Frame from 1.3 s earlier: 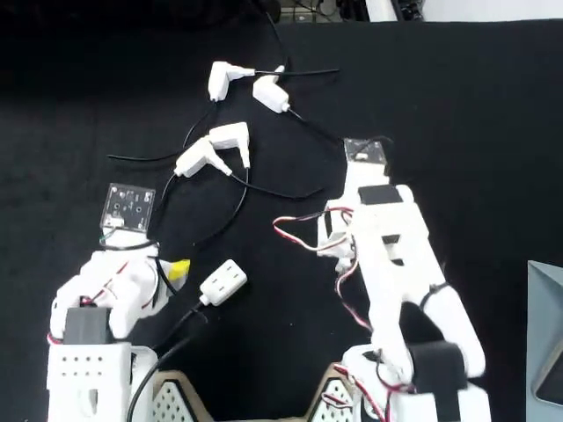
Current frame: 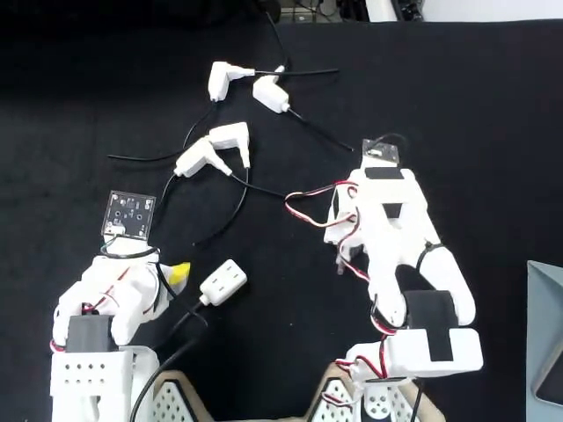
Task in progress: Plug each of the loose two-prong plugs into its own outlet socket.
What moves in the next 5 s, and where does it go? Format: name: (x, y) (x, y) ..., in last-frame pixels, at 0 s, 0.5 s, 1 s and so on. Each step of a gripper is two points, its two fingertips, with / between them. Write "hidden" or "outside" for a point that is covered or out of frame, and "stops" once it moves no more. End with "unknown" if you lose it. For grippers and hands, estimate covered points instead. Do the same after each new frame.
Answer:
white outlet socket with black cord: (223, 283) (223, 283) (223, 283) (223, 283) (223, 283) (223, 283) (223, 283) (223, 283) (227, 283) (234, 285) (236, 289)
white two-prong plug with black cord: hidden hidden hidden hidden (256, 263) (249, 270) (243, 259) (231, 265) hidden hidden hidden
left gripper: (190, 263)/(160, 258) (197, 254)/(163, 251) (205, 245)/(166, 244) (217, 230)/(175, 228) (238, 206)/(194, 201) (267, 264)/(226, 239) (161, 209)/(115, 215) (150, 209)/(107, 220) (150, 210)/(108, 220) (150, 210)/(108, 221) (158, 211)/(110, 220)
right gripper: (345, 262)/(357, 262) (340, 248)/(352, 247) (335, 234)/(348, 232) (309, 238)/(321, 233) (249, 272)/(263, 259) (251, 276)/(263, 264) (234, 267)/(248, 255) (226, 272)/(240, 261) (233, 271)/(248, 263) (242, 272)/(256, 267) (244, 273)/(259, 271)

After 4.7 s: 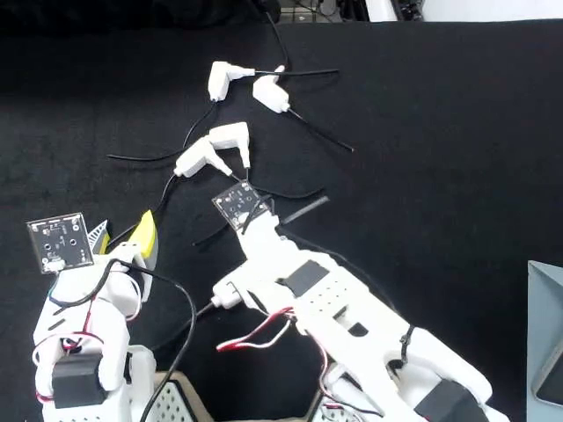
white outlet socket with black cord: (236, 288) (236, 289) (238, 290) (241, 290) (241, 290) (234, 262) (219, 222) (208, 198) stops
white two-prong plug with black cord: hidden hidden hidden (252, 268) (252, 268) hidden hidden (213, 175) stops
left gripper: (150, 210)/(108, 221) (164, 211)/(112, 219) (199, 252)/(160, 247) (234, 293)/(208, 274) (249, 316)/(220, 287) (244, 273)/(222, 260) (230, 228)/(206, 217) (221, 189)/(192, 182) (169, 215)/(143, 211) (145, 210)/(131, 214) (157, 234)/(144, 235)
right gripper: (245, 273)/(259, 269) (243, 273)/(259, 273) (273, 266)/(294, 262) (304, 260)/(329, 251) (335, 247)/(362, 244) (340, 245)/(367, 243) (340, 245)/(367, 243) (340, 245)/(367, 243) (340, 243)/(367, 240) (336, 229)/(357, 232) (334, 252)/(350, 254)

